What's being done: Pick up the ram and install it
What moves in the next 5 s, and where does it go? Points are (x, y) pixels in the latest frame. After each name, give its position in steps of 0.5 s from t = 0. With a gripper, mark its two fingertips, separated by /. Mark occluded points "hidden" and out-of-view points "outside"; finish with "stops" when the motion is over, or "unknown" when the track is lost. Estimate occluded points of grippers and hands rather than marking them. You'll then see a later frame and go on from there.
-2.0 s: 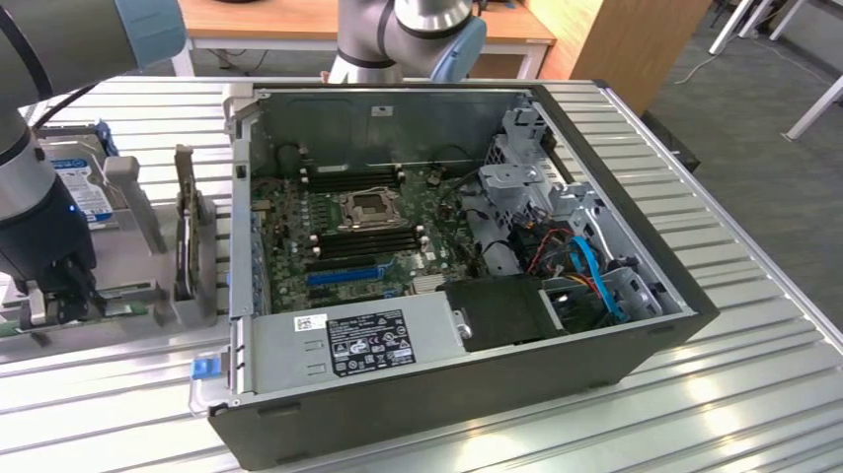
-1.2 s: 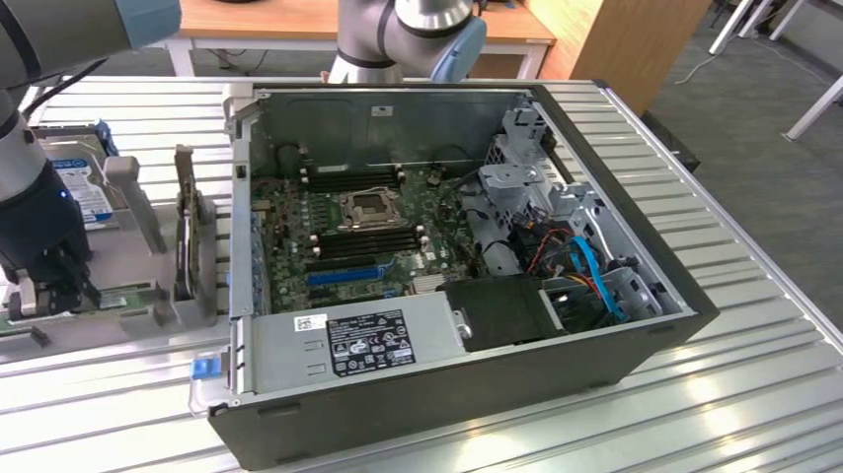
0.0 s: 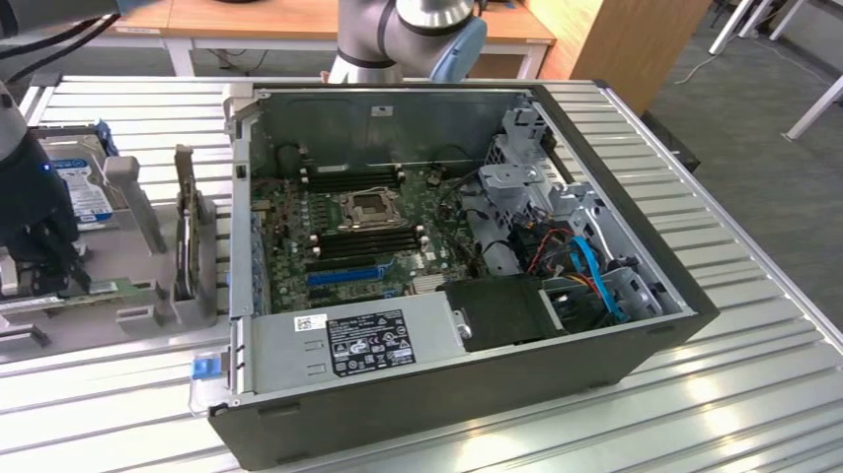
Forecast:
green RAM stick: (59, 297) (55, 287) (51, 274) (47, 264) (44, 254) (41, 243) (38, 233) (36, 222) (33, 212) (30, 201) (27, 190)
black robot gripper: (74, 296)/(75, 288) (65, 287)/(67, 279) (57, 276)/(58, 268) (48, 265)/(50, 258) (39, 255)/(42, 248) (31, 245)/(35, 237) (24, 234)/(27, 226) (16, 223)/(20, 215) (8, 212)/(12, 205) (3, 201)/(7, 194) (0, 192)/(4, 185)

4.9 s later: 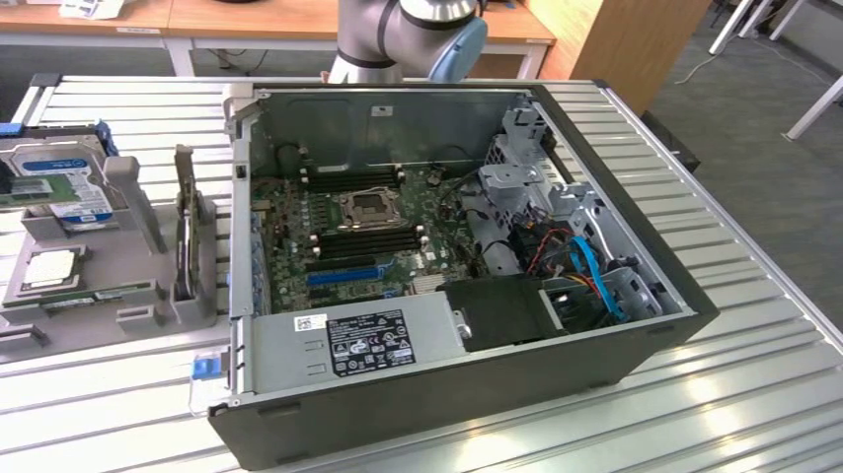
green RAM stick: (28, 192) (25, 182) (24, 175) (24, 175) (25, 175) (32, 175) (39, 175) (46, 174) (53, 174) (60, 174) (71, 173)
black robot gripper: (0, 192)/(4, 185) outside outside outside outside (7, 175)/(12, 167) (18, 174)/(23, 166) (36, 173)/(41, 165) (55, 172)/(59, 164) (73, 171)/(77, 163) (91, 170)/(95, 162)

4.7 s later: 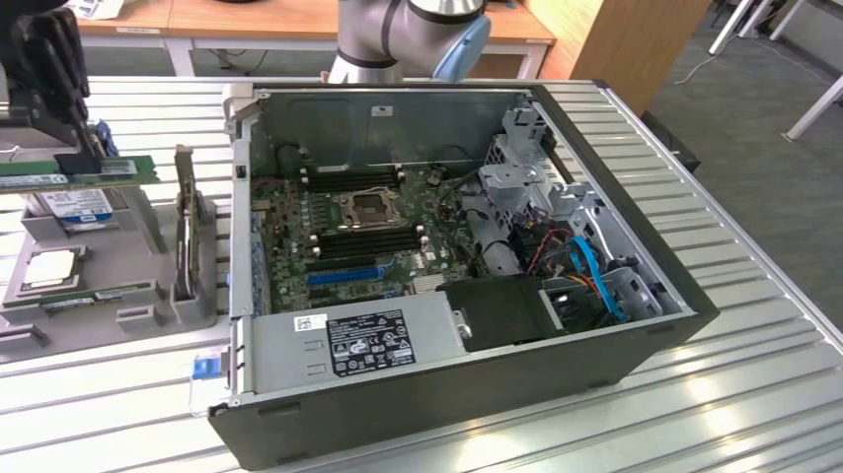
green RAM stick: (63, 173) (76, 173) (89, 173) (102, 172) (119, 172) (142, 170) (167, 169) (191, 167) (216, 166) (241, 165) (266, 164)
black robot gripper: (80, 171)/(84, 163) (99, 170)/(102, 162) (117, 169)/(120, 161) (135, 169)/(138, 161) (155, 168)/(157, 160) (177, 167)/(178, 159) (199, 165)/(201, 157) (223, 164)/(224, 156) (248, 162)/(249, 154) (273, 161)/(274, 153) (299, 160)/(299, 152)

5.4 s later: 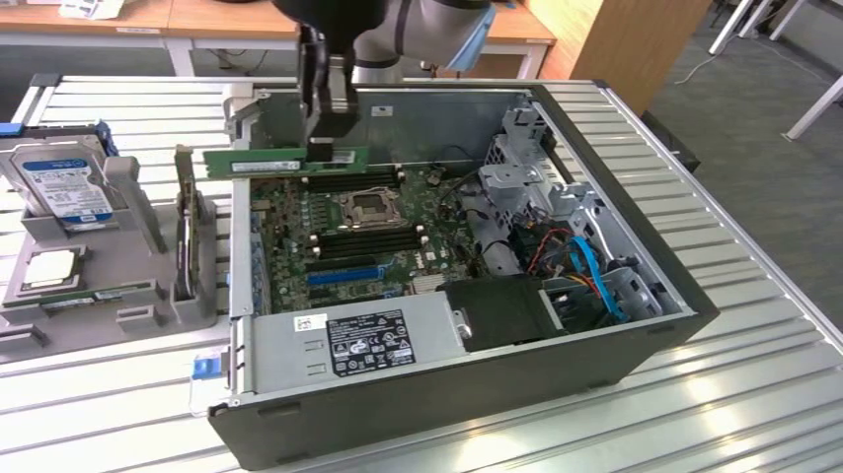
green RAM stick: (286, 163) (293, 163) (300, 162) (308, 162) (314, 162) (319, 162) (324, 163) (336, 162) (348, 162) (361, 161) (374, 160)
black robot gripper: (319, 159)/(319, 151) (326, 159)/(326, 151) (334, 158)/(333, 150) (342, 158)/(341, 150) (348, 158)/(347, 150) (354, 158)/(352, 150) (359, 158)/(357, 150) (370, 157)/(369, 150) (383, 156)/(381, 149) (396, 156)/(394, 149) (408, 155)/(407, 148)

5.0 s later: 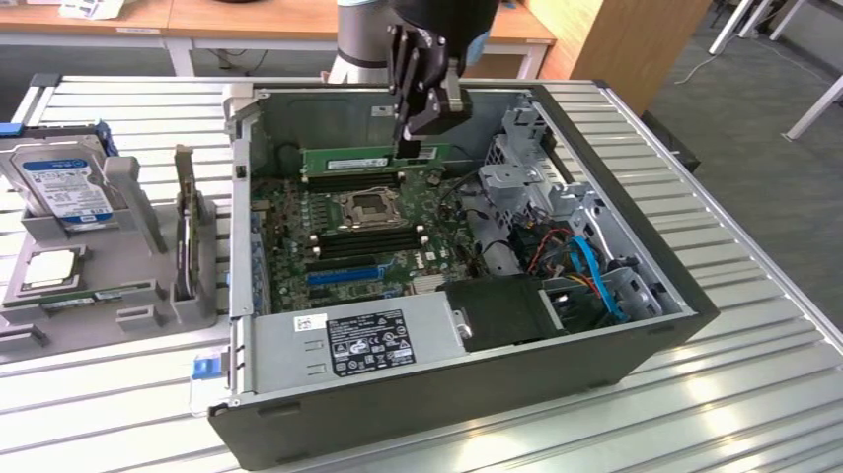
green RAM stick: (374, 160) (377, 160) (380, 160) (383, 159) (386, 159) (386, 157) (385, 153) (383, 147) (382, 143) (380, 138) (377, 134)
black robot gripper: (408, 155)/(407, 148) (410, 154)/(409, 148) (413, 154)/(411, 147) (415, 153)/(413, 146) (416, 152)/(415, 146) (415, 151)/(414, 145) (414, 148)/(413, 141) (412, 142)/(411, 135) (411, 138)/(409, 131) (409, 133)/(408, 127) (407, 128)/(406, 122)

